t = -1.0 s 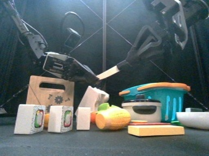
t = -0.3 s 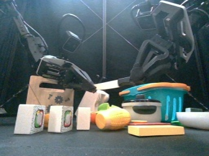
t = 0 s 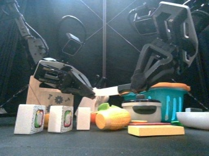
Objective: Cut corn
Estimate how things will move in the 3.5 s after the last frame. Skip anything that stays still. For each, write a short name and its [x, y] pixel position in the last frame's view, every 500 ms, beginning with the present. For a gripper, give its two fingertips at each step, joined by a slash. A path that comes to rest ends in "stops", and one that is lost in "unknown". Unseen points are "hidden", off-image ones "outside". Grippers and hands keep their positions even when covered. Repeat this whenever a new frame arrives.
toy knife with black handle: [117, 90] [120, 96] [121, 99] [122, 102] [122, 104] [121, 108] [123, 113] [123, 115]
left gripper: [95, 94]/[94, 98] [99, 98]/[97, 102] [100, 98]/[98, 102] [102, 99]/[100, 103] [101, 102]/[99, 106] [99, 111]/[97, 114] [100, 116]/[98, 120] [101, 119]/[99, 123]
right gripper: [134, 91]/[138, 92] [139, 99]/[143, 100] [141, 104]/[146, 104] [140, 108]/[145, 108] [140, 110]/[145, 110] [140, 111]/[145, 111] [142, 117]/[148, 116] [144, 120]/[149, 119]

